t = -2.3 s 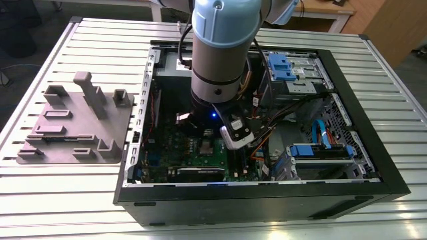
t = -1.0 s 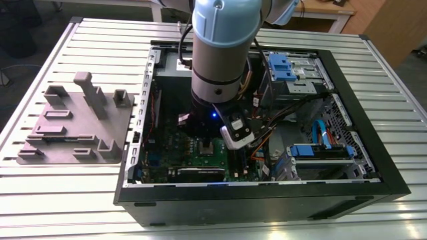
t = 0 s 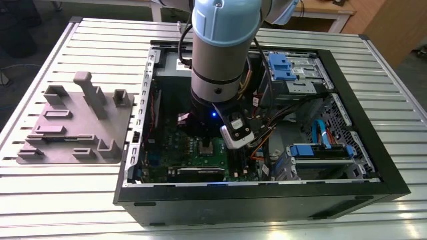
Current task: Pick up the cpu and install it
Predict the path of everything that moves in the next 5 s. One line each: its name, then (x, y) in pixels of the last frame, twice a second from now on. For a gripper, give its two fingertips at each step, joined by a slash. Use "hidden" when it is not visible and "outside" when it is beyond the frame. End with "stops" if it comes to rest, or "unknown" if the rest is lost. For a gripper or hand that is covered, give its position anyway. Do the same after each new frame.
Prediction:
gripper: (209, 146)/(209, 146) (209, 145)/(209, 145) (209, 142)/(209, 142) (209, 142)/(209, 142) (209, 142)/(209, 142) (209, 141)/(209, 141) (209, 139)/(209, 139) (210, 136)/(209, 136) stops

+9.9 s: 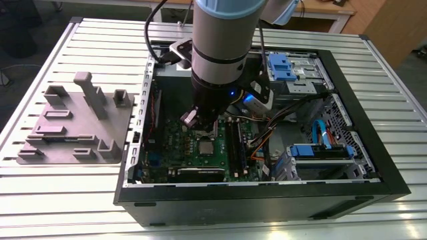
gripper: (209, 131)/(209, 131) (209, 131)/(209, 131) (209, 131)/(208, 132) (209, 131)/(208, 132) (209, 131)/(208, 132) (214, 131)/(214, 131) (217, 127)/(217, 127) (218, 128)/(218, 128) (219, 127)/(219, 127) (223, 123)/(223, 123) (224, 122)/(224, 122)

